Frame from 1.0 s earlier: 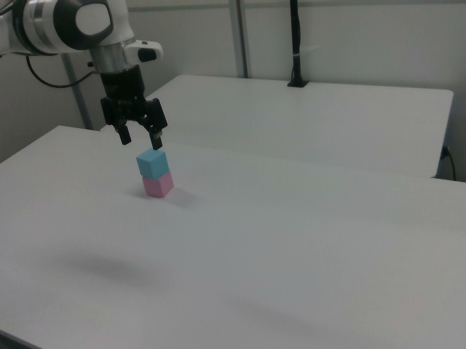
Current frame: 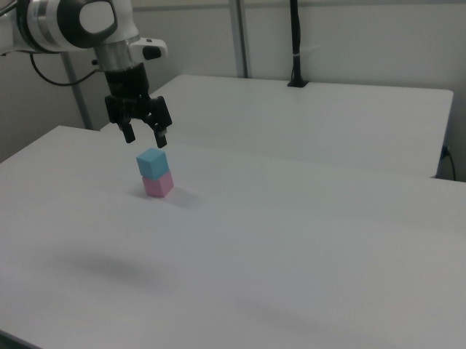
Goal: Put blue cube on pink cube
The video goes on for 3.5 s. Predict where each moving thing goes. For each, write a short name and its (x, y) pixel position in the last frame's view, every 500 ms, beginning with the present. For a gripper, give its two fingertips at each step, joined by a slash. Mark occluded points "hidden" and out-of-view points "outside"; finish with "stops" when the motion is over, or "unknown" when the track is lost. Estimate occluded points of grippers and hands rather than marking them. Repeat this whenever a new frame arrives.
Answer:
black robot gripper: (131, 142)/(162, 147) (130, 143)/(160, 148) (130, 144)/(161, 149) (136, 140)/(164, 146) (146, 131)/(171, 138) (143, 132)/(168, 138) (139, 132)/(165, 139) (136, 133)/(162, 139)

